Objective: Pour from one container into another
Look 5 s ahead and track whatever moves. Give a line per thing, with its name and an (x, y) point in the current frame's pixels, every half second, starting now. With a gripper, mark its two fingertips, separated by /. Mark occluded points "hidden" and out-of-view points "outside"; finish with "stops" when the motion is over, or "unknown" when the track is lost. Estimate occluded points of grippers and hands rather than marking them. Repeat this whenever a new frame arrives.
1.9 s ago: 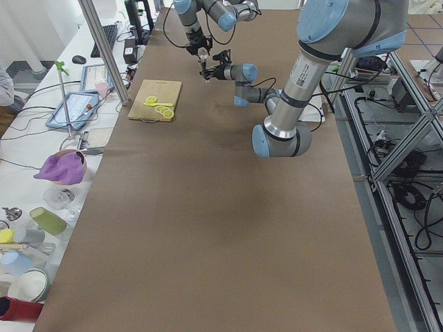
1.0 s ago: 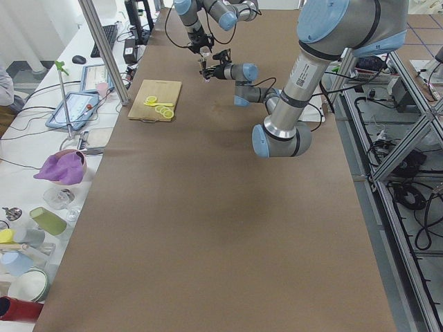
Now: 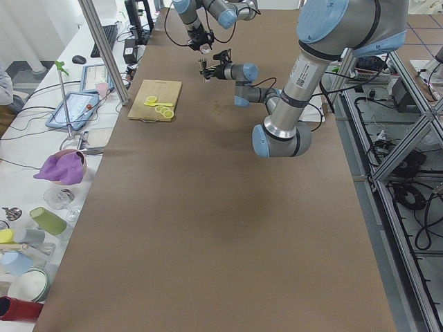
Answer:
small clear glass cup: (205, 48) (203, 47) (201, 47) (199, 46) (201, 42) (203, 38) (205, 34) (205, 36) (205, 38) (205, 40) (206, 42)
steel jigger: (204, 71) (204, 71) (204, 71) (204, 71) (204, 73) (205, 75) (205, 78) (203, 91) (201, 105) (197, 120) (194, 132)
robot's left gripper: (201, 73)/(203, 72) (201, 73)/(203, 72) (201, 73)/(203, 72) (201, 73)/(203, 71) (201, 74)/(203, 72) (201, 77)/(204, 75) (202, 80)/(204, 79) (200, 88)/(203, 86) (198, 105)/(200, 103) (192, 125)/(195, 123) (187, 140)/(189, 138)
robot's right gripper: (211, 52)/(204, 56) (211, 52)/(204, 55) (209, 52)/(202, 56) (206, 51)/(197, 54) (205, 44)/(197, 46) (209, 40)/(201, 41) (210, 43)/(202, 43) (211, 42)/(204, 42) (209, 45)/(202, 44) (209, 49)/(202, 48) (210, 52)/(203, 51)

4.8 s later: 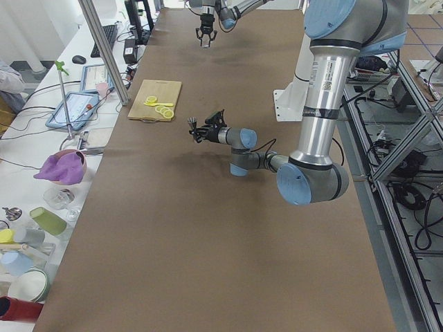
small clear glass cup: (206, 41) (206, 44) (206, 46) (205, 48) (203, 50) (203, 51) stops
steel jigger: (194, 130) (195, 135) (197, 140) (203, 147) (212, 156) (216, 164) (217, 171) stops
robot's left gripper: (189, 136)/(191, 134) (184, 146)/(186, 144) (188, 145)/(189, 142) (201, 148)/(203, 145) (209, 158)/(211, 155) (212, 168)/(213, 165) (213, 174)/(213, 171) (214, 173)/(214, 170) stops
robot's right gripper: (210, 51)/(203, 50) (210, 54)/(204, 53) (210, 54)/(204, 54) (207, 56)/(201, 55) (206, 59)/(200, 58) (207, 60)/(200, 59) (207, 60)/(200, 59) (207, 60)/(200, 60) (207, 60)/(200, 59) (209, 59)/(197, 58) (207, 55)/(194, 54)

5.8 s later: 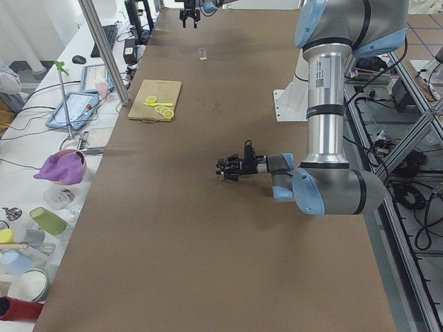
robot's left gripper: (216, 172)/(216, 166) (217, 175)/(218, 163) (224, 174)/(226, 160) (235, 169)/(238, 154) (236, 164)/(240, 149) (235, 164)/(239, 149) (231, 163)/(235, 147) (221, 151)/(231, 137) (214, 156)/(226, 142) (198, 182)/(207, 164) (201, 201)/(203, 180)
robot's right gripper: (196, 32)/(186, 32) (191, 19)/(186, 17) (196, 13)/(194, 8) (207, 10)/(208, 5) (219, 9)/(220, 3) (222, 9)/(223, 3) stops

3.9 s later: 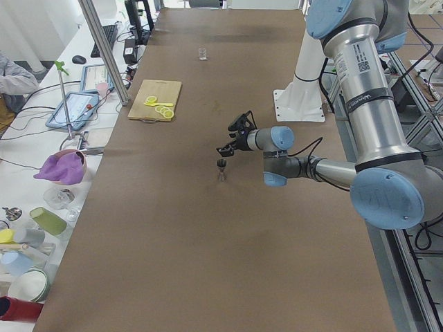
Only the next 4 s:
robot's left gripper: (217, 151)/(229, 138) (202, 174)/(212, 158) (199, 196)/(202, 176) (200, 213)/(204, 192) (199, 226)/(209, 205) (200, 231)/(209, 209) (201, 233)/(210, 211) (203, 237)/(212, 215) (200, 240)/(209, 217)

